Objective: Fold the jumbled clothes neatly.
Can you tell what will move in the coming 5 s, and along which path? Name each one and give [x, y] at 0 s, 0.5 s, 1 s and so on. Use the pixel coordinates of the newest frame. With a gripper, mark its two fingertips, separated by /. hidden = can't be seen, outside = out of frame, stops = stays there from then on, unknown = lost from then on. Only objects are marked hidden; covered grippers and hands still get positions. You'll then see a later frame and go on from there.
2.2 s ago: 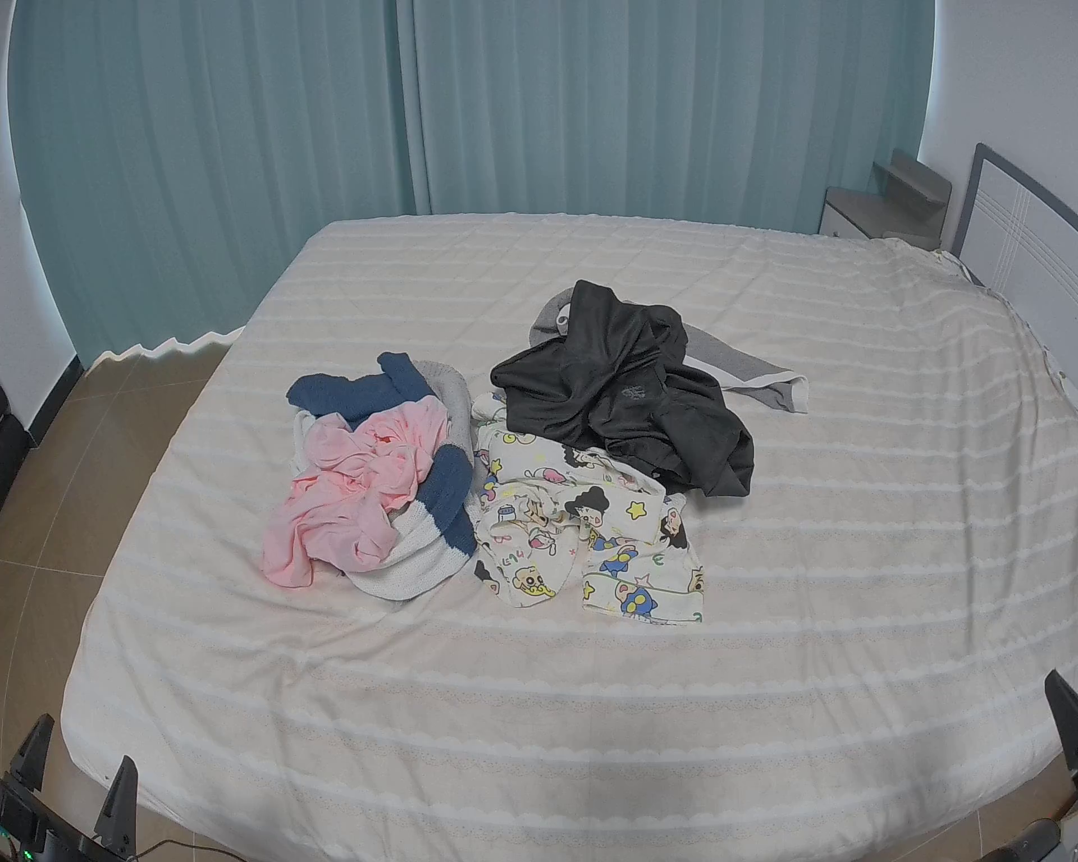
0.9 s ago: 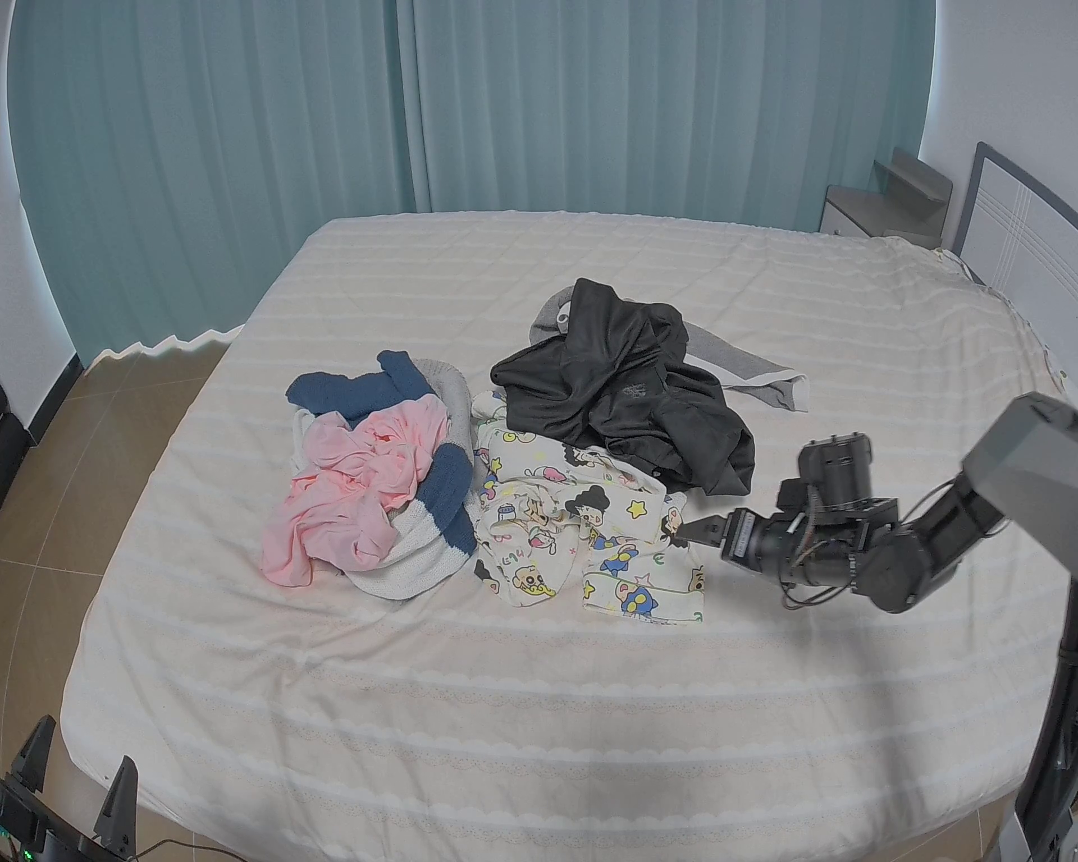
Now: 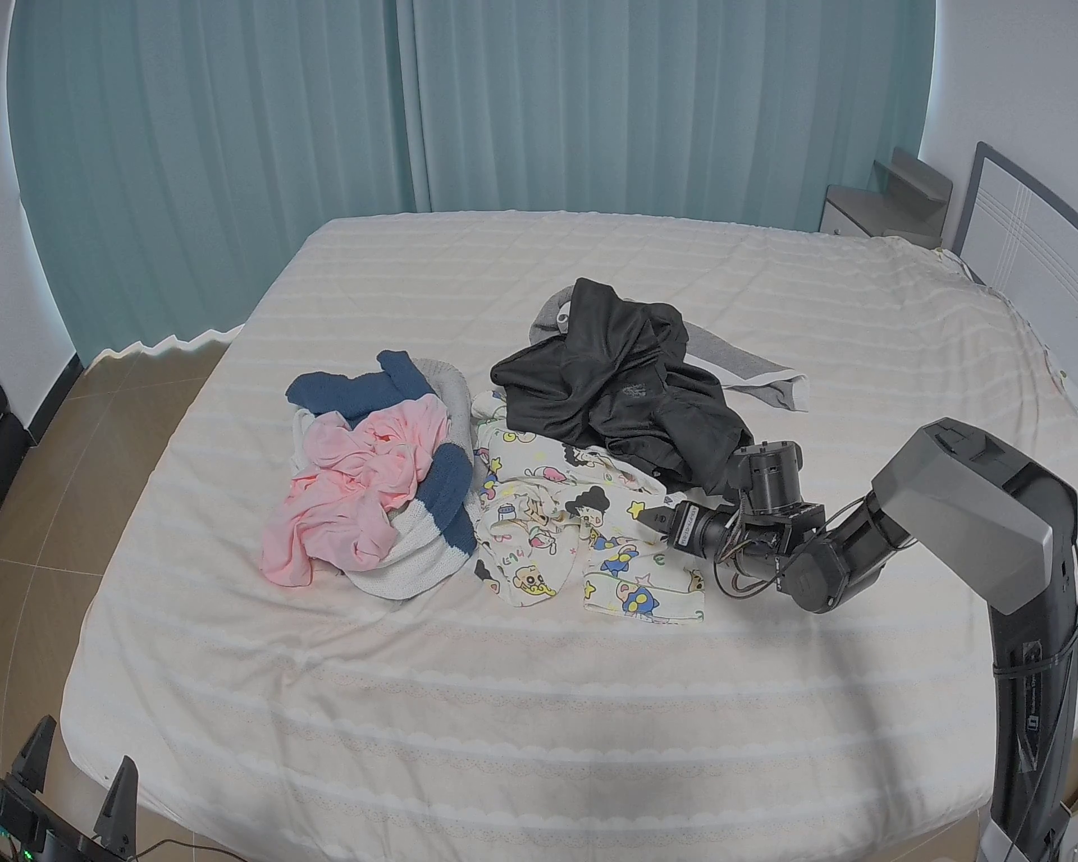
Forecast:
white cartoon-print pajama shirt: [581, 512] [581, 512] [581, 513] [594, 515] [610, 518] [625, 503] [633, 467] [609, 399] [554, 391] [499, 382] [499, 380]
robot's left gripper: [51, 724]/[124, 764] [51, 724]/[124, 764] [51, 725]/[124, 764] [50, 724]/[124, 764] [52, 722]/[130, 769] [53, 696]/[127, 801] [234, 745]/outside [360, 761]/outside [401, 711]/[455, 823] [390, 626]/[477, 717] [349, 630]/[438, 718]
robot's right gripper: [643, 507]/[704, 529] [630, 527]/[692, 539] [625, 543]/[641, 544] [651, 531]/[654, 531] [681, 492]/[684, 493] [699, 395]/[702, 396] [664, 285]/[668, 287] [619, 65]/[623, 71] [523, 41]/[529, 47] [444, 29]/[451, 35] [469, 40]/[476, 46]

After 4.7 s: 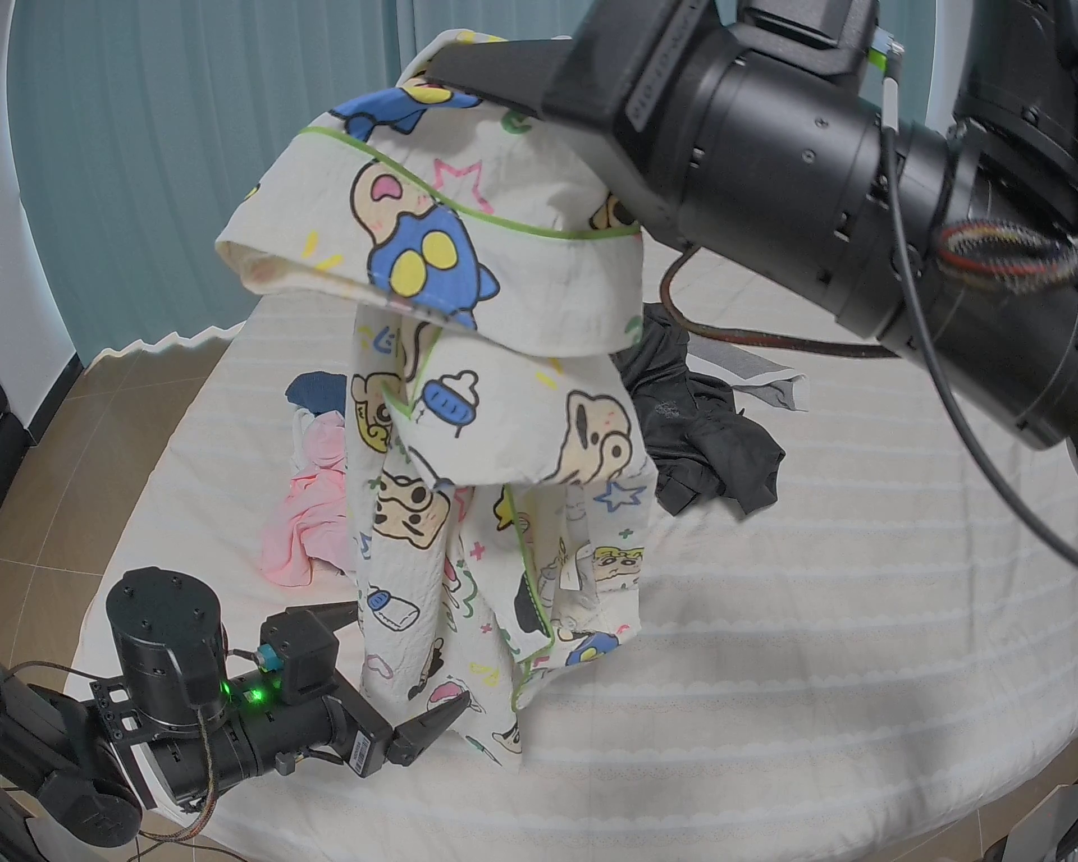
white cartoon-print pajama shirt: [477, 379] [510, 379] [522, 375] [517, 381] [522, 385] [528, 389] [547, 415] [573, 455] [586, 466] [562, 463] [495, 509]
robot's left gripper: [365, 610]/[457, 694] [332, 625]/[424, 715] [365, 635]/[453, 728] [408, 595]/[494, 686] [399, 565]/[483, 641] [424, 542]/[504, 607] [469, 619]/[473, 622] [412, 639]/[416, 643] [294, 516]/[298, 519] [290, 481]/[294, 483] [187, 473]/[186, 472]
robot's right gripper: [445, 30]/[453, 37] [493, 46]/[500, 52] [500, 50]/[506, 56] [498, 52]/[504, 58] [497, 64]/[503, 70] [496, 66]/[503, 72] [528, 82]/[534, 88] [700, 182]/[704, 186] [830, 206]/[833, 210] [846, 264]/[848, 268] [848, 291]/[849, 295]

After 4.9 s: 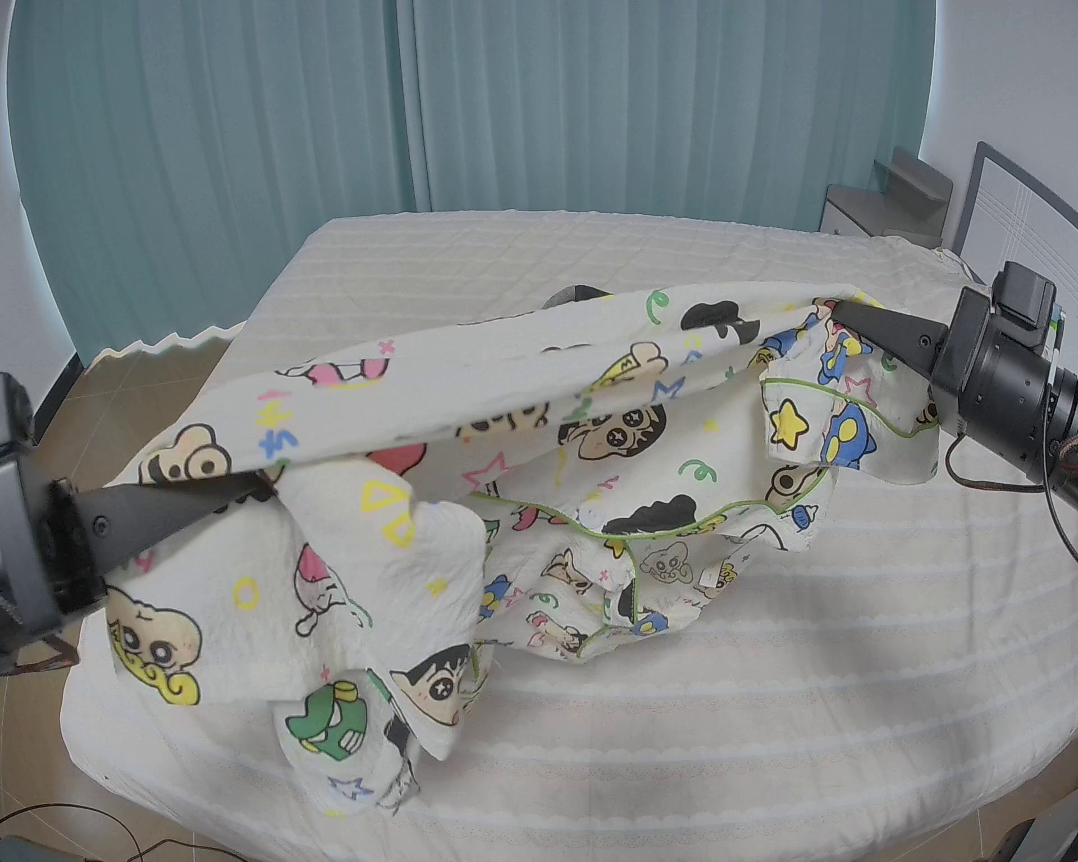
white cartoon-print pajama shirt: [494, 502] [500, 537] [510, 534] [517, 556] [519, 549] [527, 550] [536, 552] [543, 548] [556, 543] [568, 540] [583, 548]
black garment: [640, 402] [640, 402] [637, 384] [628, 359] [606, 359] [545, 359] [483, 359] [422, 361] [365, 364] [333, 367] [329, 357]
robot's left gripper: [219, 473]/[219, 472] [175, 550]/[174, 551] [192, 585]/[192, 587] [187, 571]/[187, 572] [206, 581]/[206, 583] [223, 584]/[224, 586] [235, 587]/[236, 590] [238, 580]/[239, 583] [260, 588]/[262, 591] [274, 604]/[275, 607] [279, 618]/[281, 621]
robot's right gripper: [843, 294]/[845, 297] [860, 294]/[862, 297] [867, 312]/[868, 316] [878, 325]/[879, 328] [881, 332]/[882, 335] [890, 333]/[891, 336] [893, 330]/[894, 334] [906, 315]/[906, 319] [912, 318]/[912, 321] [932, 314]/[932, 318] [955, 318]/[955, 321]

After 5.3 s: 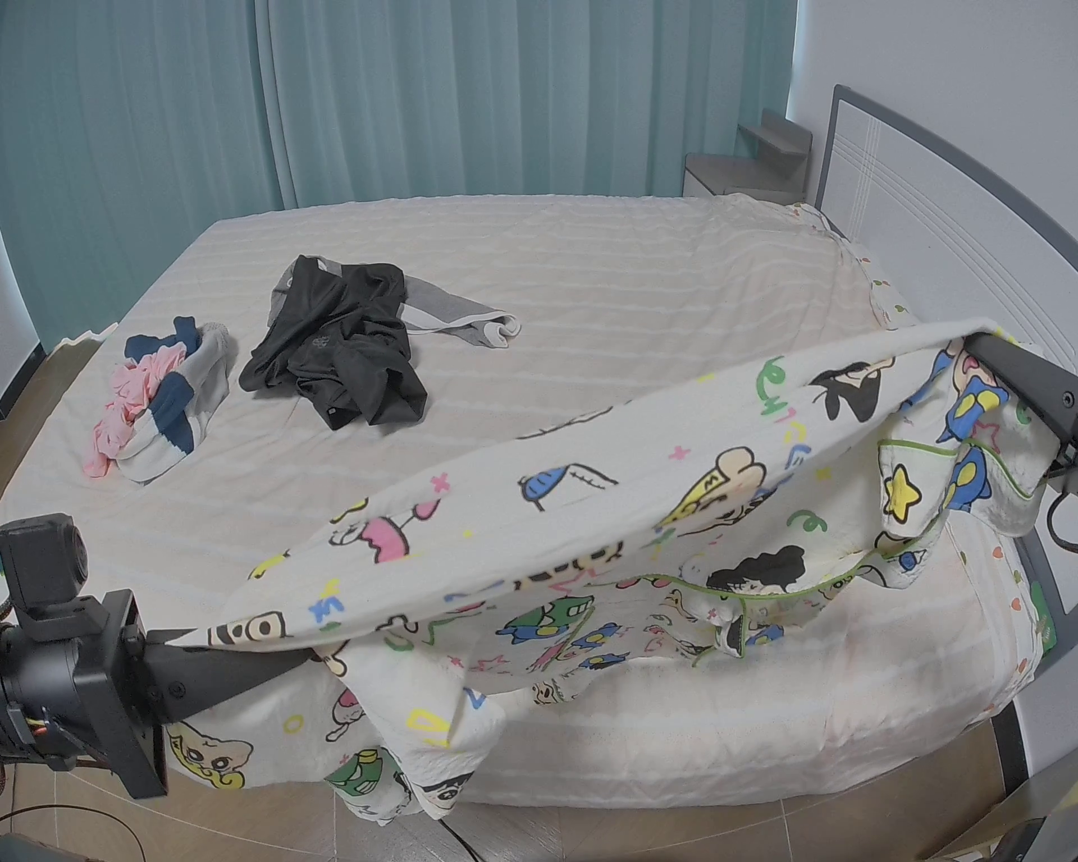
white cartoon-print pajama shirt: [598, 561] [627, 598] [636, 661] [636, 666] [643, 664] [656, 661] [644, 677] [627, 699] [614, 704] [604, 693] [604, 695]
black garment: [337, 340] [344, 330] [344, 330] [344, 330] [342, 334] [333, 352] [326, 372] [318, 392] [315, 401] stops
robot's left gripper: [287, 638]/[289, 642] [298, 670]/[300, 673] [368, 753]/[371, 755] [399, 727]/[403, 728] [418, 730]/[421, 731] [451, 707]/[455, 708] [462, 680]/[466, 680] [472, 663]/[476, 663] [443, 619]/[507, 600] [383, 518]/[447, 481] [371, 426]/[440, 402]
robot's right gripper: [983, 320]/[983, 324] [1013, 341]/[1012, 344] [927, 461]/[928, 462] [885, 494]/[887, 495] [886, 477]/[888, 478] [871, 464]/[873, 465] [820, 478]/[822, 480] [768, 497]/[770, 499] [729, 490]/[764, 508] [737, 468]/[780, 498] [741, 479]/[784, 510]

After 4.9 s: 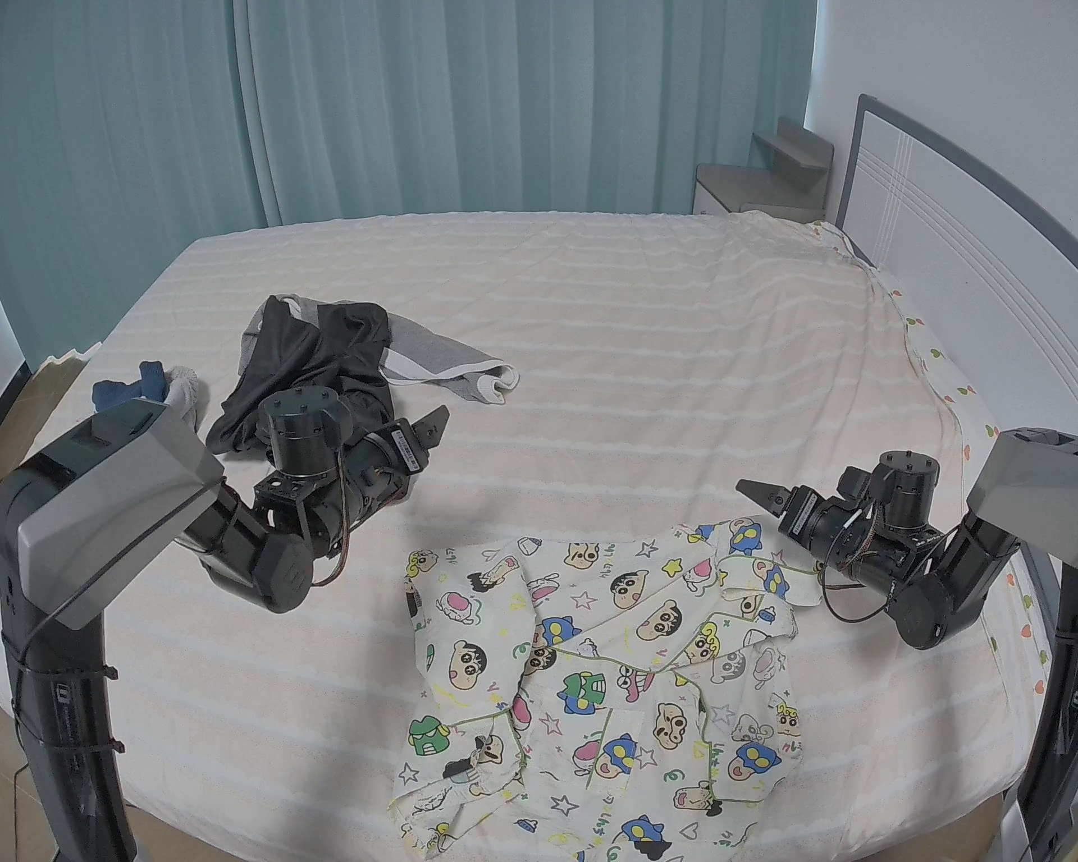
white cartoon-print pajama shirt: [603, 695] [610, 694] [617, 693] [622, 694] [622, 694] [622, 694] [621, 693] [616, 686] [608, 672] [591, 658] [588, 660]
robot's left gripper: [368, 431]/[436, 406] [398, 545]/[467, 527] [400, 607]/[465, 579] [409, 603]/[471, 575] [423, 591]/[483, 559] [430, 596]/[490, 566] [469, 592]/[481, 586] [455, 553]/[458, 552] [420, 468]/[422, 466] [408, 418]/[411, 417] [395, 430]/[425, 420]
robot's right gripper: [740, 477]/[783, 508] [752, 483]/[796, 513] [804, 443]/[842, 480] [822, 447]/[860, 485] [836, 461]/[871, 507] [895, 439]/[926, 492] [927, 418]/[954, 475] [927, 425]/[953, 481] [924, 428]/[951, 483] [917, 439]/[945, 492] [913, 444]/[941, 497]

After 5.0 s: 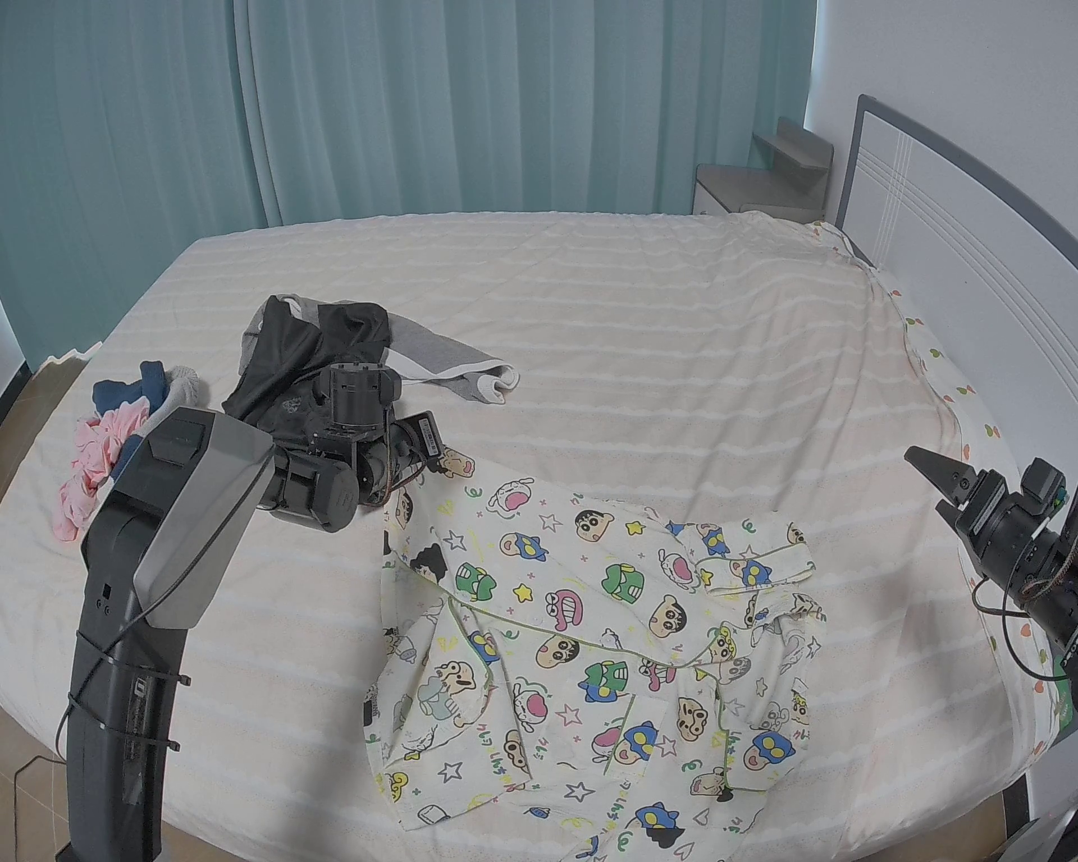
robot's left gripper: [395, 430]/[425, 420] [354, 405]/[422, 389] [374, 485]/[448, 466] [472, 662]/[570, 648] [427, 694]/[523, 698] [424, 674]/[515, 689] [412, 672]/[502, 691] [406, 660]/[495, 680] [420, 665]/[475, 678] [440, 672]/[444, 673] [426, 676]/[430, 677]
robot's right gripper: [913, 444]/[941, 497] [920, 437]/[947, 489] [945, 420]/[971, 470] [988, 426]/[1011, 464] [999, 433]/[1020, 467] stops

